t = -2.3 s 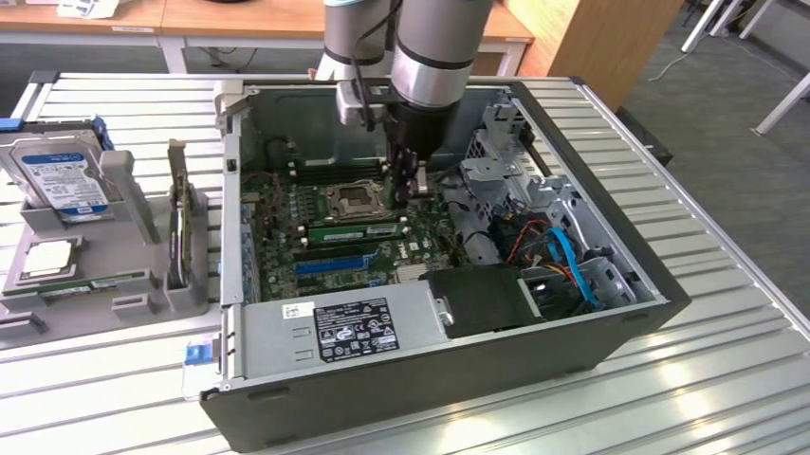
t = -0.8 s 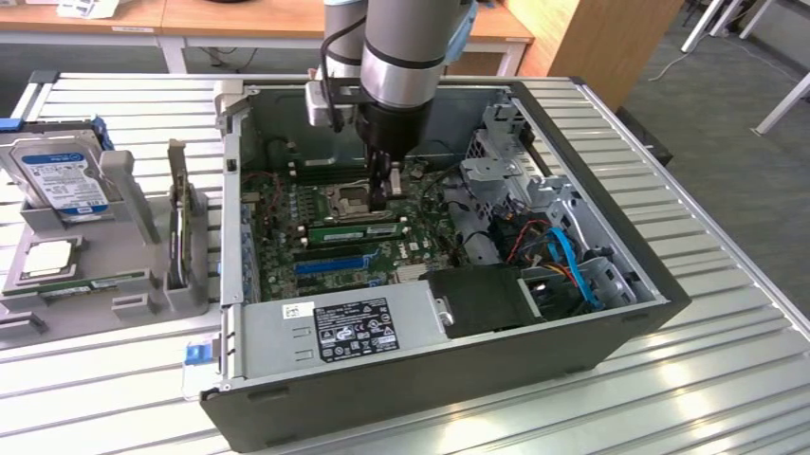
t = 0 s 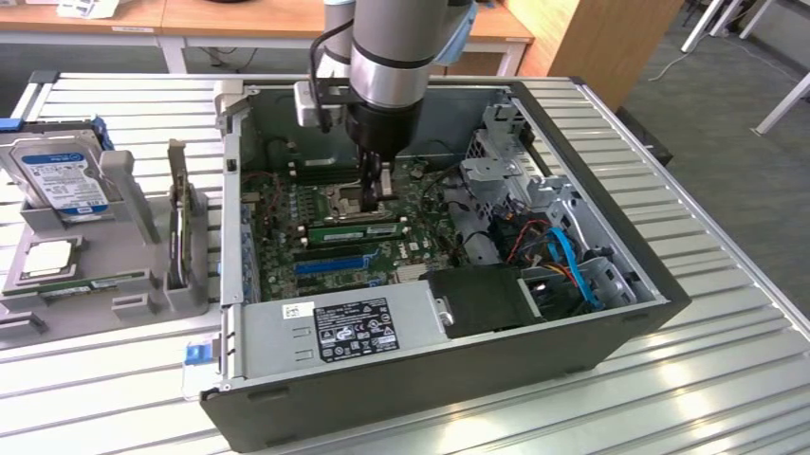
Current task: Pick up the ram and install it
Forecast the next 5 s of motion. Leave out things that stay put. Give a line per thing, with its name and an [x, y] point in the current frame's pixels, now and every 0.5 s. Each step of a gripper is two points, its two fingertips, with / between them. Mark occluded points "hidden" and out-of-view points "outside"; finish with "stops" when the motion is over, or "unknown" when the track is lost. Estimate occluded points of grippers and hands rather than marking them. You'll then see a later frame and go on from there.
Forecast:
black robot gripper: [368, 211]/[371, 206] [363, 211]/[365, 206] [358, 212]/[360, 207] [353, 212]/[354, 207] [348, 212]/[349, 207] [345, 213]/[346, 208] [342, 213]/[343, 208] [339, 213]/[340, 208] stops

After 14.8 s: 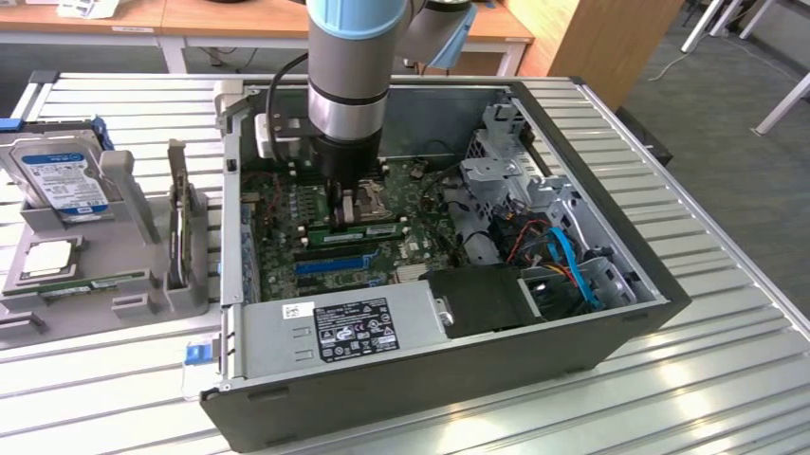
black robot gripper: [338, 231]/[339, 226] [338, 231]/[339, 226] [338, 231]/[339, 226] [338, 231]/[339, 226] [338, 231]/[339, 226] [338, 231]/[339, 226] [338, 228]/[339, 223] [338, 224]/[339, 219] [338, 218]/[339, 213] [338, 212]/[339, 207] [338, 205]/[340, 200]

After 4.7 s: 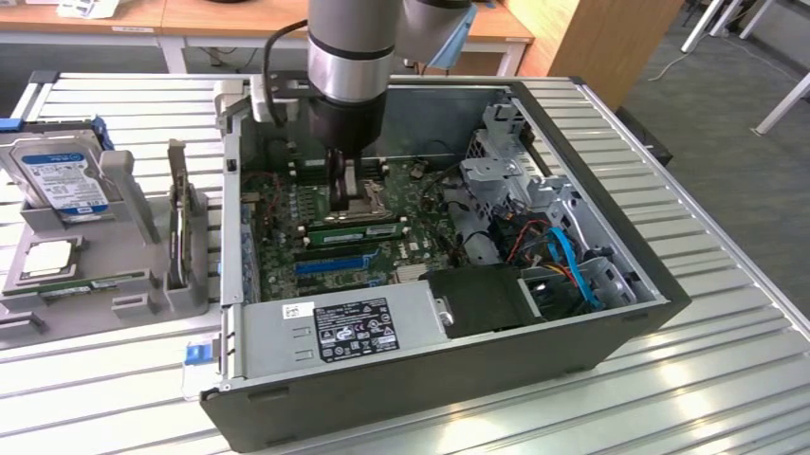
black robot gripper: [338, 210]/[339, 205] [339, 203]/[340, 198] [340, 196]/[341, 191] [341, 189]/[342, 184] [341, 182]/[343, 177] [342, 177]/[343, 172] [342, 173]/[343, 168] [342, 169]/[343, 164] [343, 168]/[344, 163] [347, 168]/[349, 163] [354, 167]/[357, 162]

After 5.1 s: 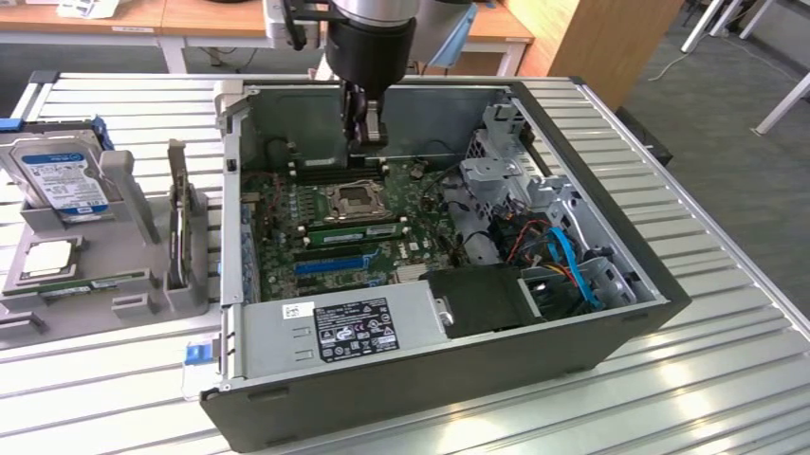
black robot gripper: [356, 167]/[358, 162] [362, 167]/[364, 161] [368, 166]/[370, 161] [374, 166]/[376, 161] stops

